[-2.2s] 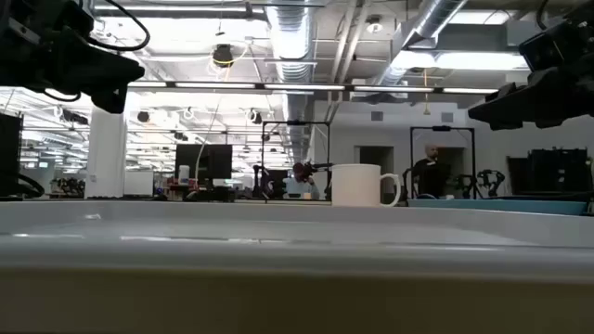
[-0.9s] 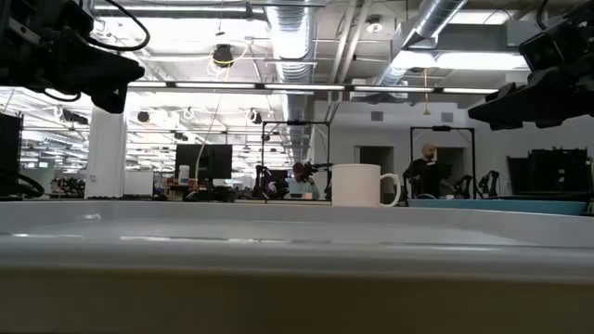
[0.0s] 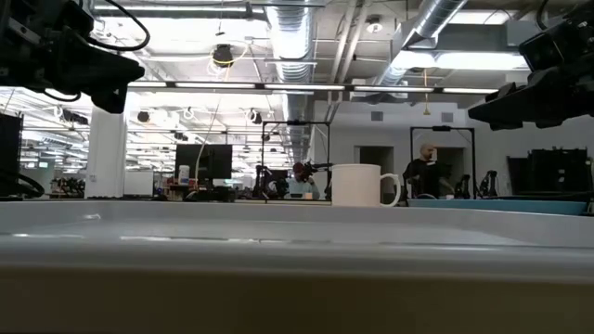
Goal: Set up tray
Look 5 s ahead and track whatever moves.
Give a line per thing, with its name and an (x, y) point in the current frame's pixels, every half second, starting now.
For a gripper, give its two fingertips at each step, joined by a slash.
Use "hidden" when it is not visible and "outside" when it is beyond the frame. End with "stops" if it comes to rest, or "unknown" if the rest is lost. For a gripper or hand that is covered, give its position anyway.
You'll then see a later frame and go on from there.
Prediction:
robot's right gripper: (479, 109)/(470, 112) (479, 109)/(470, 112) (478, 98)/(471, 111) (455, 100)/(456, 114) (445, 73)/(445, 86) (373, 75)/(378, 81) (356, 125)/(359, 126) (356, 164)/(359, 164) (353, 159)/(355, 159) (347, 158)/(352, 158) (346, 171)/(351, 170)

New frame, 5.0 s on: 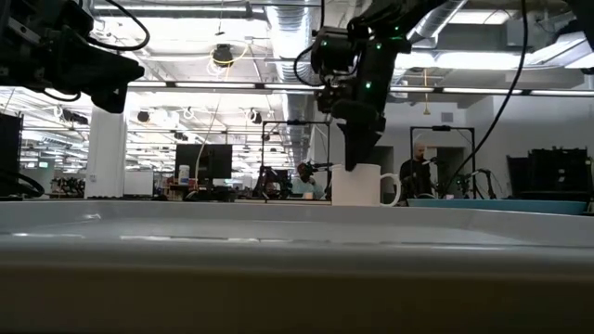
white mug: (360, 186) (360, 186) (379, 165) (407, 115) (432, 107) (442, 159) (441, 181) (432, 183) stops
robot's right gripper: (346, 171)/(351, 170) (348, 178)/(351, 177) (370, 172)/(370, 172) (402, 67)/(402, 68) (428, 80)/(428, 80) (434, 143)/(434, 143) (421, 158)/(421, 158) (421, 162)/(420, 164) (422, 156)/(420, 164) (425, 88)/(421, 102) (507, 134)/(503, 138)

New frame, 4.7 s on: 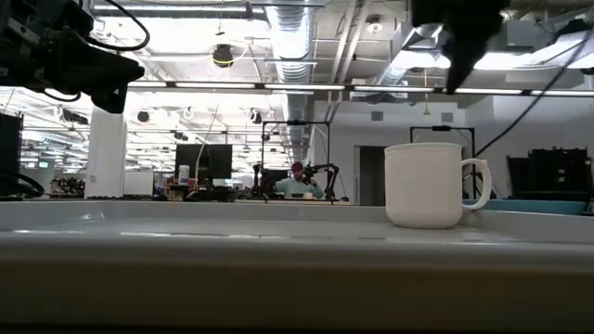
blue plate: (498, 208) (498, 208) (498, 207) (495, 206) (492, 204) (432, 156) (371, 107) (306, 48) (334, 53) (398, 75) (432, 104)
robot's right gripper: (452, 82)/(450, 93) (533, 163)/(525, 163) (537, 194)/(525, 191) (535, 216)/(526, 212) (508, 208)/(508, 207) (440, 154)/(440, 154) (394, 85)/(394, 85) outside outside outside outside

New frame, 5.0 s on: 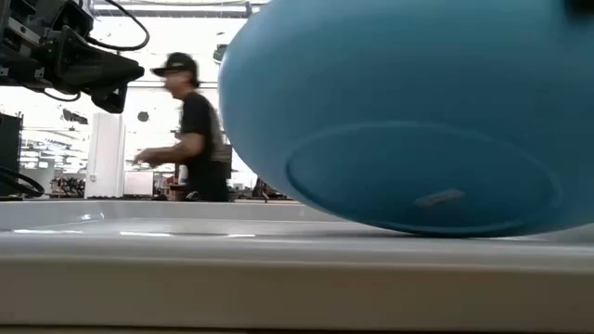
blue plate: (432, 104) (444, 150) (442, 209) stops
pink bowl: hidden hidden hidden hidden hidden hidden hidden hidden (576, 60) (503, 92) (458, 118)
robot's right gripper: outside outside outside/(577, 116) outside outside outside outside outside outside outside (486, 62)/(486, 62)

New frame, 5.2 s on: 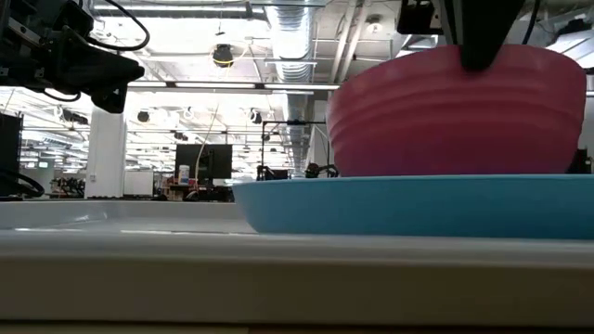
pink bowl: (457, 125) (459, 139) stops
robot's left gripper: (141, 70)/(138, 67) (141, 70)/(138, 67) (141, 70)/(138, 67) (141, 70)/(138, 67) (141, 70)/(138, 67) (141, 70)/(138, 67) (141, 71)/(138, 68) (141, 71)/(138, 68) (141, 71)/(138, 68) (150, 75)/(147, 73) (155, 80)/(154, 74)
robot's right gripper: (474, 50)/(470, 56) outside/(416, 37) outside outside outside outside outside/(509, 16) (547, 34)/(508, 55) stops

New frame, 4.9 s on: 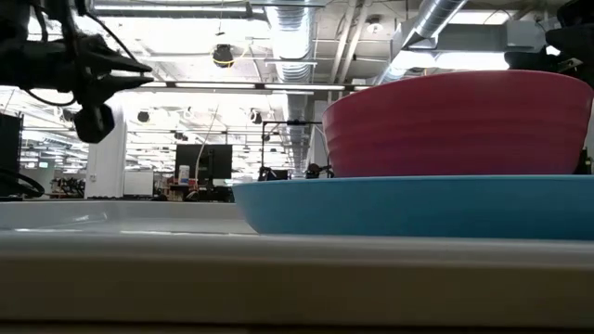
black napkin with white label: hidden hidden hidden hidden hidden hidden hidden hidden (176, 176) (162, 170) (135, 172)
robot's left gripper: (152, 77)/(151, 71) (158, 73)/(158, 68) (174, 127)/(177, 125) (126, 189)/(133, 193) (135, 193)/(140, 198) (101, 210)/(102, 219) (103, 216)/(104, 220) (104, 215)/(104, 216) (142, 179)/(142, 179) (134, 149)/(134, 149) (86, 128)/(86, 128)

